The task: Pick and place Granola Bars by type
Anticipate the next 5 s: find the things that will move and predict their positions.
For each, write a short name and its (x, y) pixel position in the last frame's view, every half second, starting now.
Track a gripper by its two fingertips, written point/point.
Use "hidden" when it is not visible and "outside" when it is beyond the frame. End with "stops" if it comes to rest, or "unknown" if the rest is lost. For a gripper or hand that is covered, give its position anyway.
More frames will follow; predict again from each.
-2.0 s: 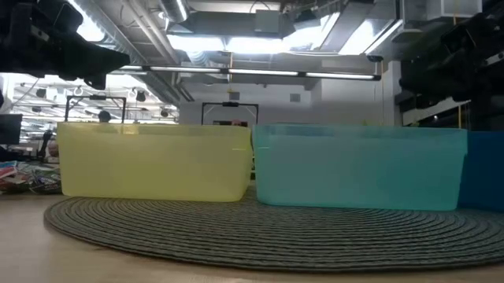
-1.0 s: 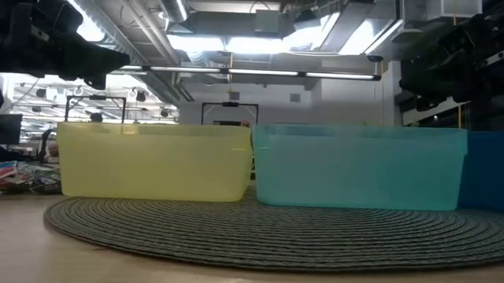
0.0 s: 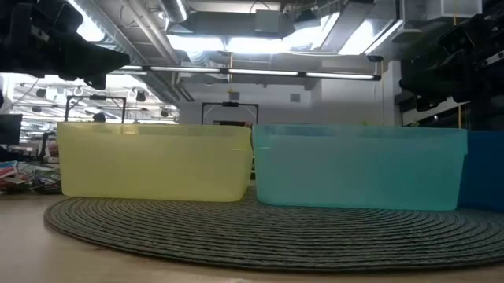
robot's left gripper: (128, 60)/(128, 60) (128, 60)/(128, 60) (128, 61)/(128, 60) (128, 60)/(128, 60) (128, 59)/(128, 59) (128, 52)/(128, 52) (131, 22)/(131, 21) (120, 9)/(113, 1) (35, 77)/(9, 68) outside outside
robot's right gripper: (402, 84)/(400, 85) (402, 84)/(400, 85) (402, 84)/(400, 85) (402, 82)/(400, 84) (401, 75)/(399, 76) (401, 72)/(399, 73) (396, 74)/(394, 75) (395, 47)/(384, 59) (387, 34)/(374, 44) (385, 39)/(371, 48) (385, 38)/(371, 48)

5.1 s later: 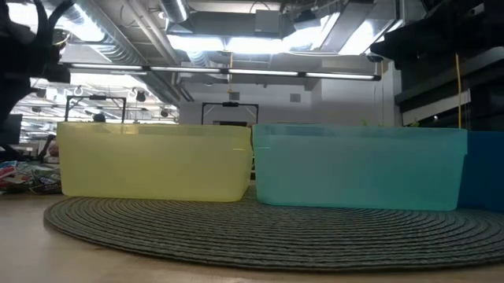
blue-wrapped granola bar: hidden hidden hidden hidden hidden hidden hidden hidden (83, 28) (146, 25) (209, 22)

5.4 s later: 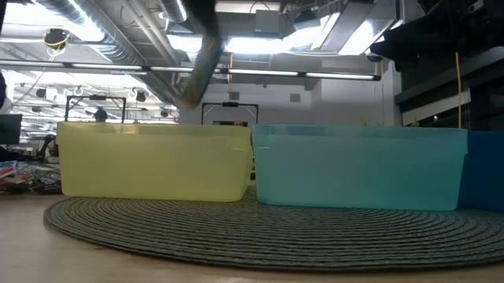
blue-wrapped granola bar: (202, 70) (202, 119) hidden hidden hidden hidden hidden hidden hidden hidden hidden
robot's left gripper: (216, 44)/(216, 44) (216, 99)/(216, 99) (199, 129)/(199, 129) (202, 149)/(201, 149) (203, 144)/(200, 143) (205, 114)/(201, 111) (140, 65)/(135, 59) outside outside outside outside
robot's right gripper: (384, 36)/(371, 48) (383, 27)/(370, 38) stops

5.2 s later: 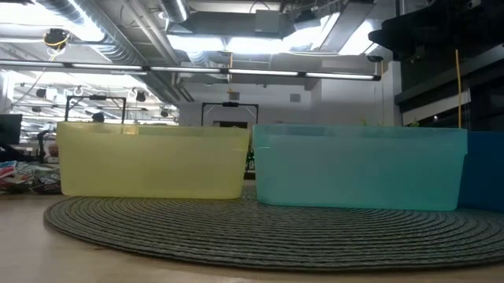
robot's right gripper: (383, 26)/(369, 36) (383, 26)/(369, 36) (383, 26)/(369, 36) (383, 26)/(369, 36) (383, 26)/(369, 36) (383, 26)/(369, 36) (382, 24)/(369, 34) (382, 21)/(369, 32) (382, 21)/(369, 31) (374, 36)/(362, 43) (345, 15)/(335, 24)

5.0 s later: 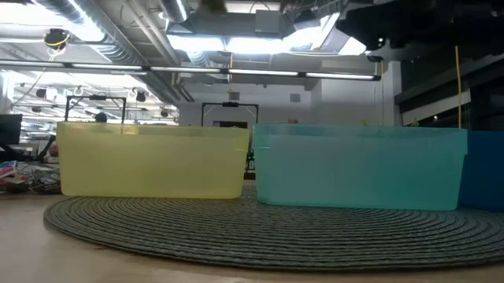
brown and silver granola bar: (213, 2) hidden hidden hidden hidden hidden (261, 19) (292, 26) (299, 43) (306, 60) (316, 72)
robot's left gripper: outside outside outside outside outside outside outside outside (153, 58)/(145, 54) (194, 77)/(190, 73) (196, 81)/(191, 77)
robot's right gripper: (345, 15)/(335, 24) (277, 18)/(269, 25) (249, 2)/(244, 8) outside outside outside (251, 24)/(251, 24) (285, 33)/(284, 33) (295, 31)/(294, 32) (303, 69)/(302, 69) (314, 94)/(313, 95)

